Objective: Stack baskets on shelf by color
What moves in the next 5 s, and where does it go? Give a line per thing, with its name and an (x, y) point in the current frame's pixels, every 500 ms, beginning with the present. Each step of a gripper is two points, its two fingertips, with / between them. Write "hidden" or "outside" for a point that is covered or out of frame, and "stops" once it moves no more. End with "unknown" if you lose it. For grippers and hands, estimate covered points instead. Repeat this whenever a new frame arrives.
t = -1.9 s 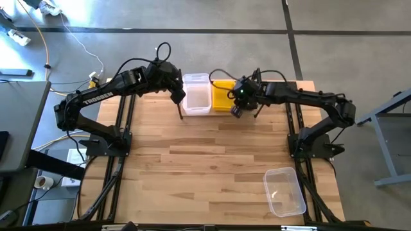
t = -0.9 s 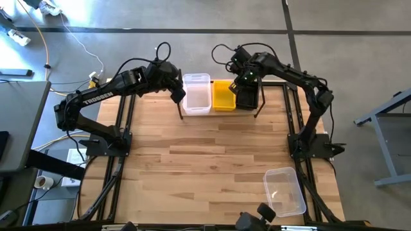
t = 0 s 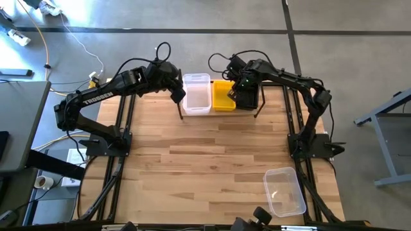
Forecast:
robot's left gripper: (177, 77)/(182, 82) (177, 77)/(182, 82) (177, 77)/(182, 82) (177, 77)/(182, 82) (177, 77)/(182, 82) (177, 77)/(182, 82) (177, 77)/(182, 82) (178, 87)/(181, 93) (178, 91)/(181, 98) stops
robot's right gripper: (236, 90)/(238, 88) (236, 93)/(238, 91) (237, 96)/(239, 94) (230, 110)/(232, 107) (229, 114)/(231, 111) (230, 110)/(232, 108) (234, 107)/(236, 105) (241, 118)/(243, 115) (253, 136)/(256, 135) (272, 151)/(276, 150) (283, 162)/(286, 161)

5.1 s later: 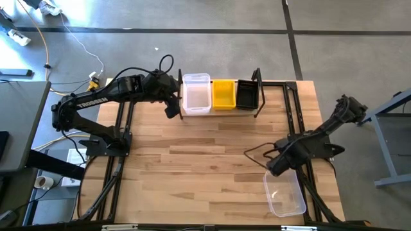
clear plastic basket: (284, 192) (284, 192) (284, 192) (284, 192) (283, 192) (272, 194) (250, 178) (227, 158) (210, 146) (204, 144) (199, 141)
robot's left gripper: (178, 91)/(181, 98) (178, 91)/(182, 98) (178, 92)/(182, 98) (179, 93)/(182, 99) (179, 93)/(182, 99) (179, 92)/(182, 99) (183, 104)/(185, 111) (185, 129)/(185, 137) (186, 147)/(186, 155) (194, 160)/(193, 168) (196, 162)/(194, 169)
robot's right gripper: (285, 165)/(289, 164) (292, 173)/(298, 170) (291, 177)/(298, 176) (292, 182)/(299, 181) (291, 185)/(298, 184) (287, 188)/(288, 188) (259, 166)/(259, 166) (239, 144)/(239, 144) (224, 140)/(224, 140) (218, 139)/(218, 139) (213, 133)/(213, 133)

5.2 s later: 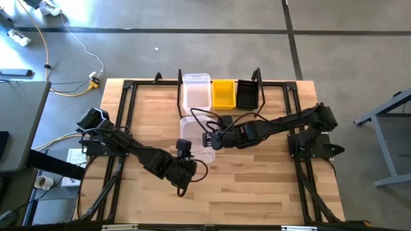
clear plastic basket: (197, 140) (193, 139) (193, 140) (192, 135) (191, 112) (193, 96) (195, 86) (195, 87) stops
robot's left gripper: (194, 156)/(193, 164) (190, 151)/(189, 158) (189, 156)/(189, 157) (187, 155)/(187, 155) (187, 135)/(187, 135) (189, 113)/(189, 113) (192, 106)/(192, 106) stops
robot's right gripper: (211, 134)/(211, 134) (208, 135)/(208, 135) (209, 137)/(209, 137) (207, 131)/(213, 128) (216, 112)/(222, 109) (219, 105)/(225, 103) (220, 103)/(226, 101) stops

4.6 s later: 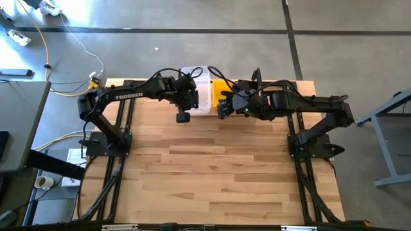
robot's left gripper: (192, 107)/(192, 107) (192, 104)/(192, 106) (192, 99)/(192, 105) (191, 92)/(192, 98) (189, 86)/(190, 92) stops
robot's right gripper: (220, 100)/(226, 98) (219, 101)/(225, 98) (221, 98)/(227, 96) (232, 91)/(238, 89) (247, 75)/(247, 75) (271, 70)/(271, 70) (270, 76)/(270, 76) (266, 81)/(266, 81) (262, 87)/(262, 87) (258, 86)/(258, 86) (257, 86)/(257, 86)

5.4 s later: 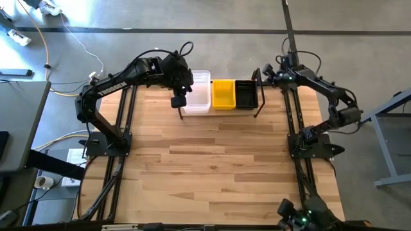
robot's left gripper: (188, 84)/(189, 90) (185, 93)/(186, 98) (178, 99)/(179, 104) (168, 111)/(168, 116) (154, 117)/(154, 123) (161, 123)/(161, 127) stops
robot's right gripper: (263, 83)/(263, 83) (272, 71)/(272, 71) (256, 79)/(256, 79) (239, 95)/(239, 95) (237, 97)/(237, 97) (250, 95)/(250, 95) (262, 105)/(262, 105) (260, 123)/(260, 123) (258, 129)/(258, 129) stops

